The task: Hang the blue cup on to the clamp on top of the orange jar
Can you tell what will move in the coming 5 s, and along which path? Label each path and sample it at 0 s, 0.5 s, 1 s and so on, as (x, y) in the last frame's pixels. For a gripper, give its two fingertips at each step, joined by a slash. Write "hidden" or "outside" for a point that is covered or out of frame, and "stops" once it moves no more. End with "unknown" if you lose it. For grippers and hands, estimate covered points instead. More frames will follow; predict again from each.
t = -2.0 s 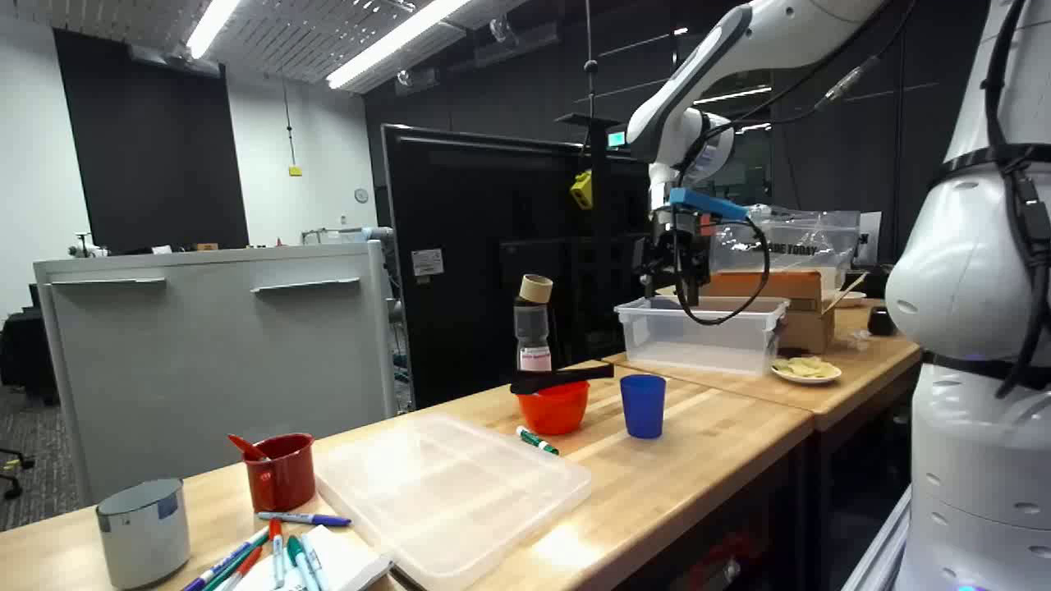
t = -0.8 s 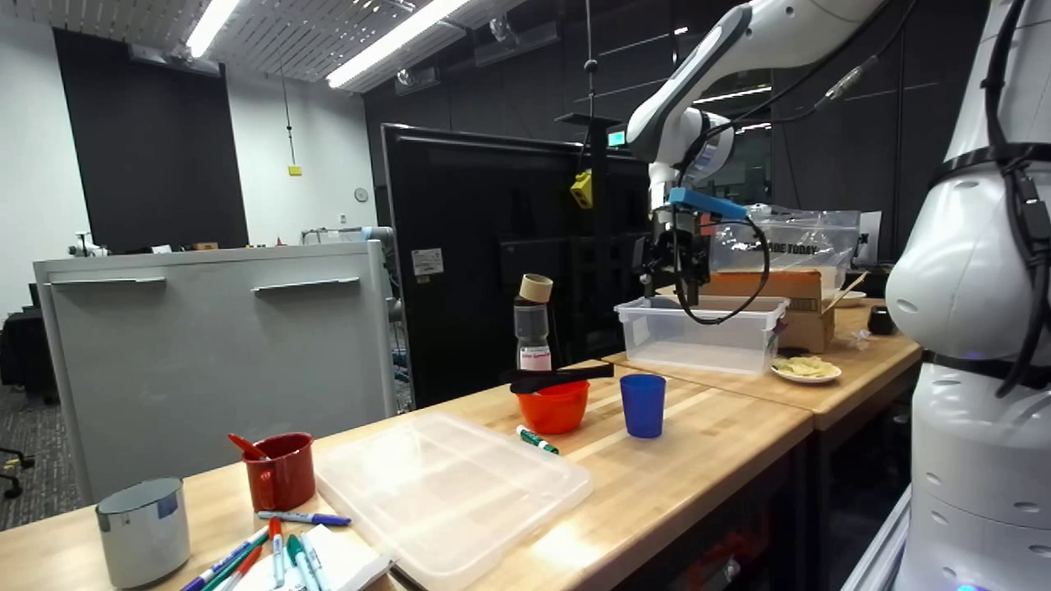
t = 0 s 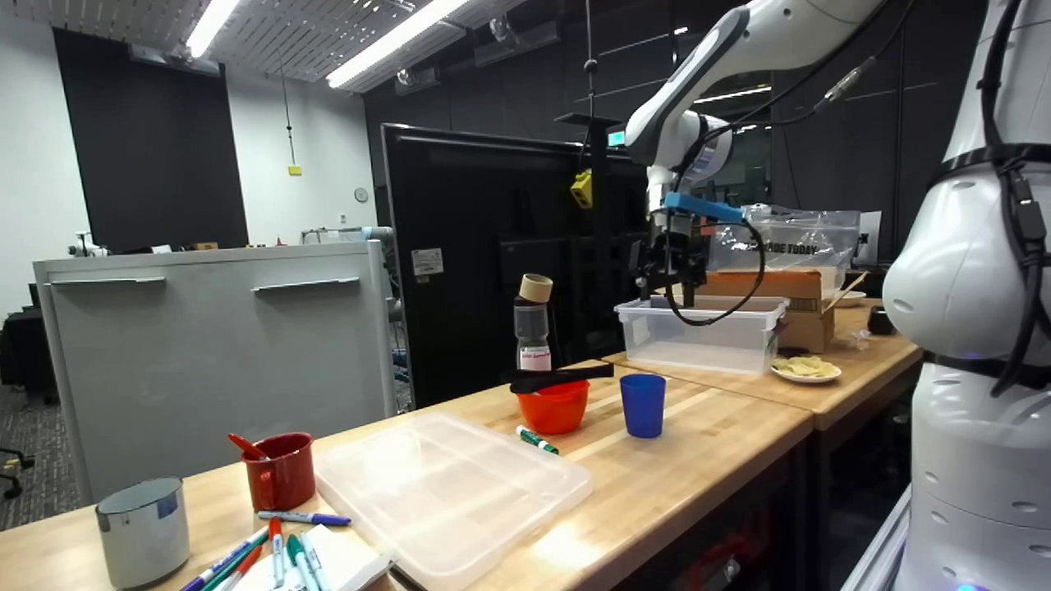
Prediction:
gripper: (688, 309)/(648, 303) (684, 326)/(643, 324) (698, 331)/(657, 339) (704, 337)/(671, 347) (712, 348)/(689, 356) (708, 361)/(682, 371) (703, 369)/(676, 379) (701, 364)/(672, 374) (702, 358)/(671, 368) (700, 363)/(669, 374) (691, 362)/(660, 373)

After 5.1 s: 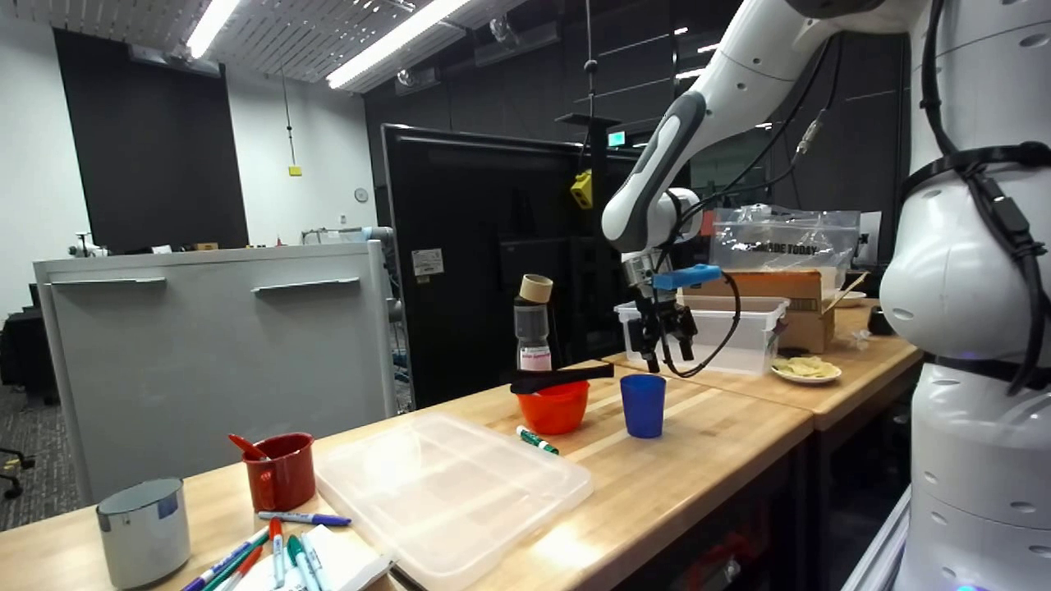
gripper: (689, 361)/(658, 373) (691, 363)/(659, 375) (695, 369)/(662, 380) (689, 369)/(656, 381) (679, 369)/(646, 381) (673, 377)/(641, 383) (670, 376)/(638, 380) (665, 372)/(632, 377) (666, 376)/(639, 380) (658, 381)/(651, 382) (655, 379)/(654, 379)

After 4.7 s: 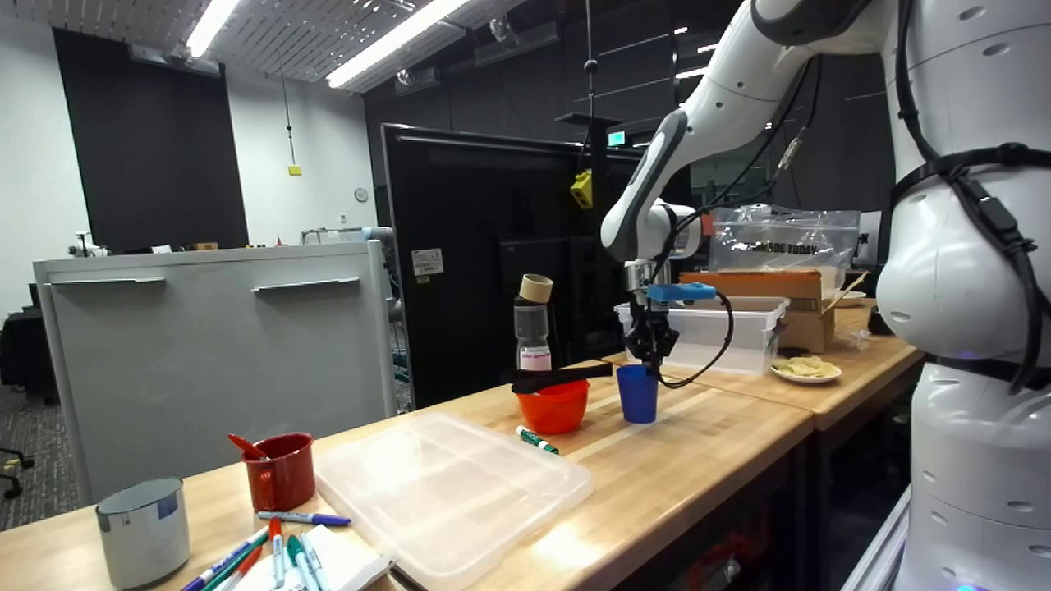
blue cup: (637, 392) (637, 389) (639, 377) (640, 364) (661, 352) (685, 349) (691, 353) (689, 356) (685, 356) (677, 355) (665, 355)
gripper: (655, 380)/(654, 381) (655, 375)/(654, 375) (652, 359)/(651, 359) (658, 351)/(657, 351) (678, 340)/(676, 340) (705, 331)/(703, 332) (703, 333)/(701, 334) (698, 338)/(696, 339) (694, 335)/(693, 336) (685, 336)/(684, 337) (675, 335)/(673, 337)

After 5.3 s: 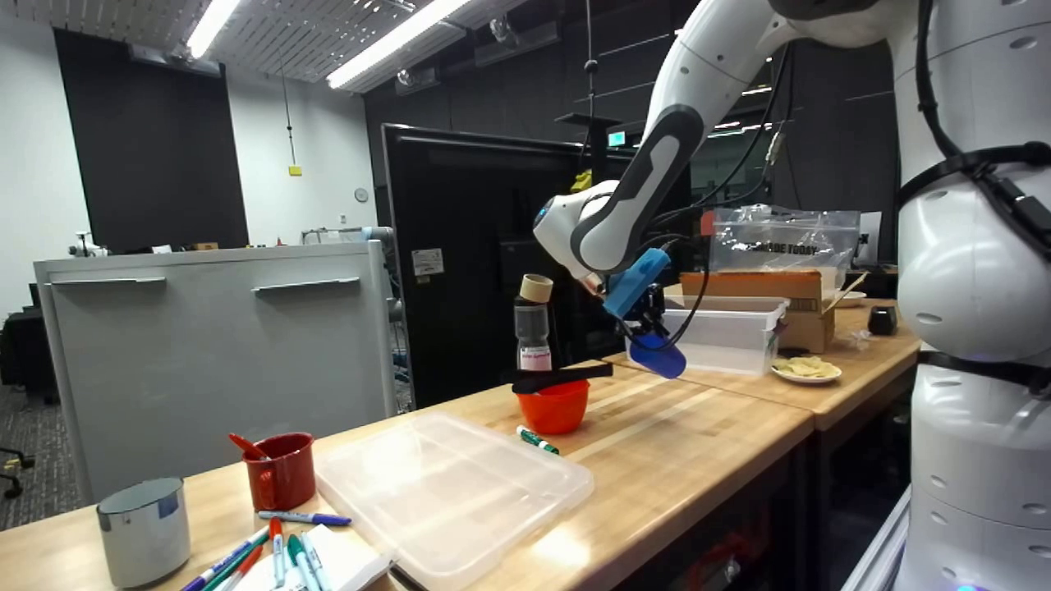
blue cup: (657, 355) (652, 351) (647, 348) (647, 347) (650, 349) (652, 353) (650, 357) (648, 362) (645, 367) stops
gripper: (666, 335)/(665, 336) (656, 332)/(654, 334) (655, 329)/(654, 331) (655, 327)/(654, 329) (657, 330)/(656, 331) (663, 335)/(661, 336) (659, 338)/(658, 340) (657, 345)/(656, 346) (656, 346)/(654, 347) (651, 353)/(650, 354) (649, 351)/(647, 352)

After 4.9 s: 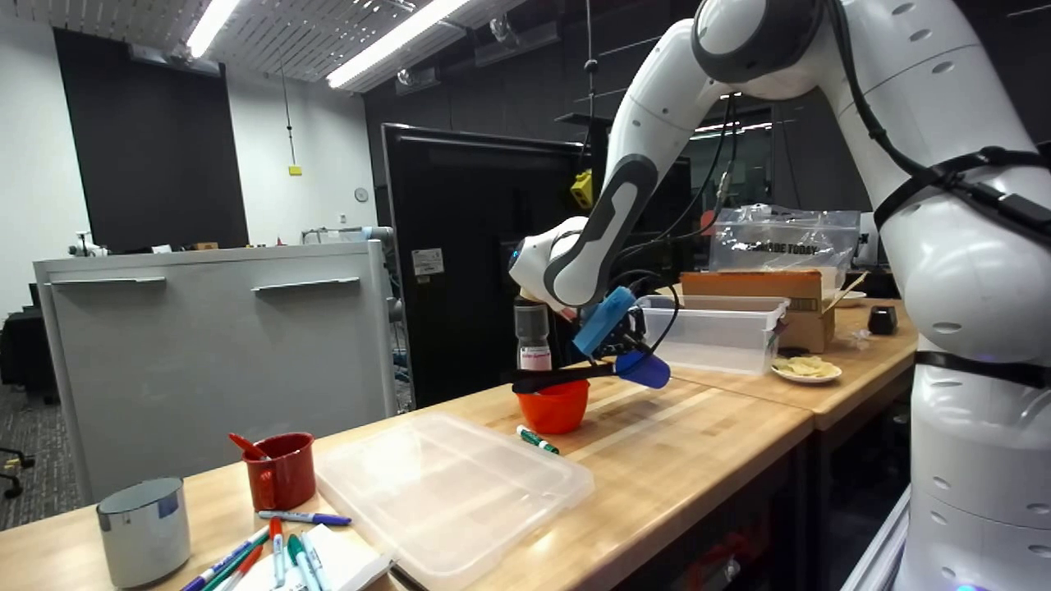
blue cup: (642, 369) (637, 371) (637, 371) (637, 371) (635, 372) (631, 371) (626, 372) (621, 374) (618, 377) (619, 384) (620, 392)
gripper: (650, 350)/(649, 352) (644, 352)/(642, 354) (643, 352)/(642, 353) (643, 352)/(642, 353) (642, 353)/(641, 354) (637, 351)/(636, 353) (629, 351)/(628, 353) (623, 357)/(622, 358) (622, 352)/(621, 354) (622, 354)/(621, 356) (624, 369)/(622, 371)

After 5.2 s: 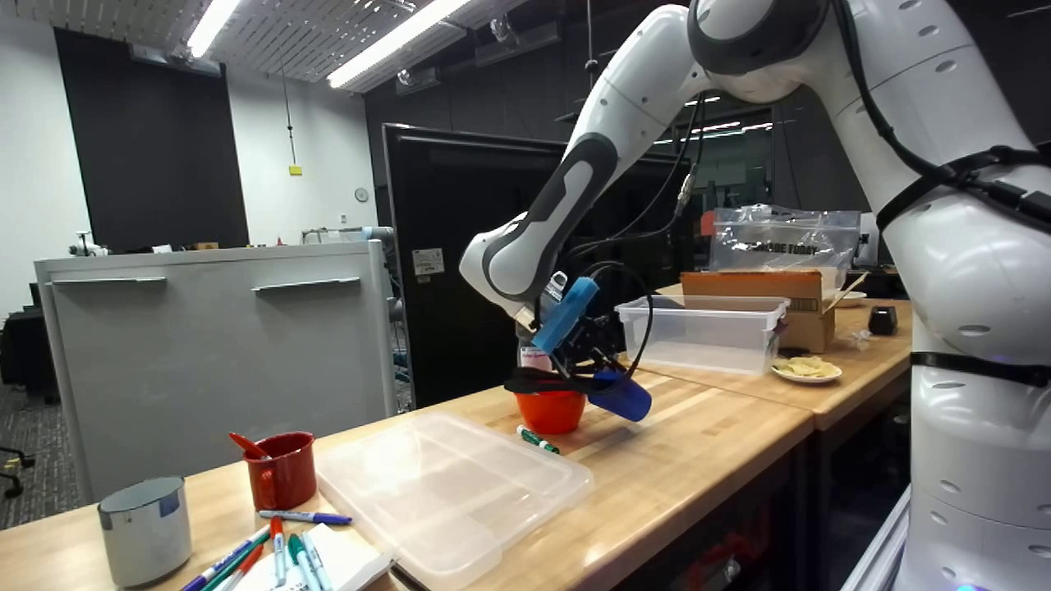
blue cup: (621, 396) (620, 397) (616, 394) (605, 358) (610, 347) (621, 353) (627, 360) (629, 357) (618, 354) (607, 351) (601, 350)
black tongs: (555, 382) (552, 384) (547, 386) (500, 424) (483, 438) stops
gripper: (625, 372)/(624, 373) (628, 377)/(627, 379) (621, 369)/(620, 371) (612, 333)/(610, 334) (617, 319)/(616, 320) (631, 328)/(630, 330) (631, 338)/(630, 339) (644, 339)/(643, 339) (622, 340)/(621, 341) stops

